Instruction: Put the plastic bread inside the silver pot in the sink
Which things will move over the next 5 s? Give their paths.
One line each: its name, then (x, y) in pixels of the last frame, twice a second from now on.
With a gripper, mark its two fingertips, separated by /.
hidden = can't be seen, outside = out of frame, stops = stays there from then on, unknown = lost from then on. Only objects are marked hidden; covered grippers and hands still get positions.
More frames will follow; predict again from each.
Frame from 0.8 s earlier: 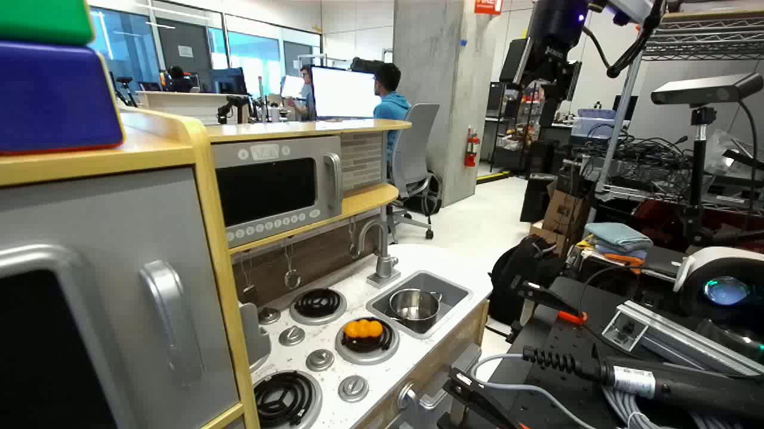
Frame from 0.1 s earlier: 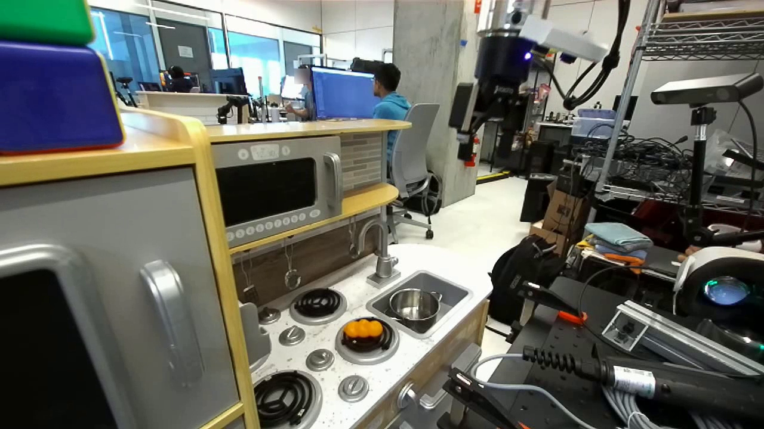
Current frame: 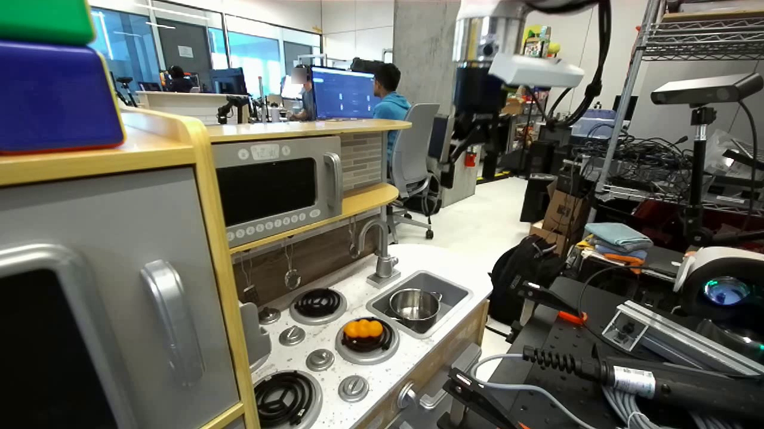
orange plastic bread: (363, 329) (363, 329) (363, 329) (363, 329) (363, 329) (363, 329) (363, 329) (365, 328) (368, 322) (376, 307) (400, 289)
gripper: (486, 180)/(448, 188) (475, 242)/(438, 264) (460, 270)/(426, 297) (443, 255)/(419, 279) (438, 259)/(420, 283) (405, 268)/(384, 295) (382, 306)/(357, 336) (384, 307)/(358, 333) (374, 324)/(356, 343) (373, 322)/(365, 329) (403, 288)/(395, 294)

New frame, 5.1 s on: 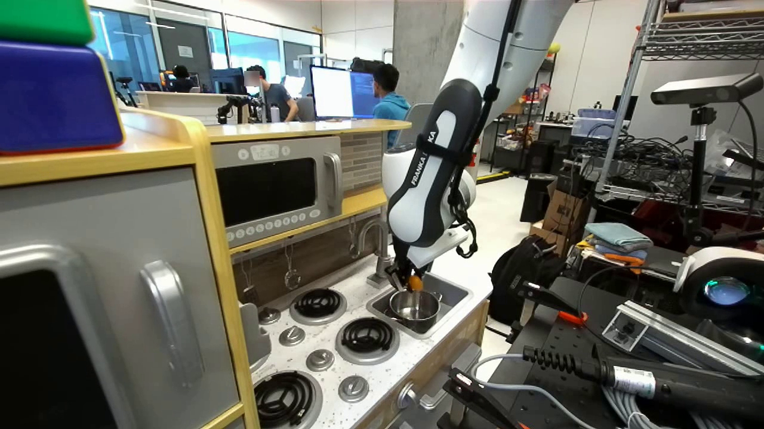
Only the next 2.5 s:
orange plastic bread: (413, 282) (420, 302) (408, 302) (411, 308) (411, 315) (408, 318)
gripper: (417, 286)/(409, 292) (435, 313)/(426, 316) (414, 311)/(404, 312) (419, 318)/(409, 319) (425, 322)/(408, 324) (429, 292)/(396, 294)

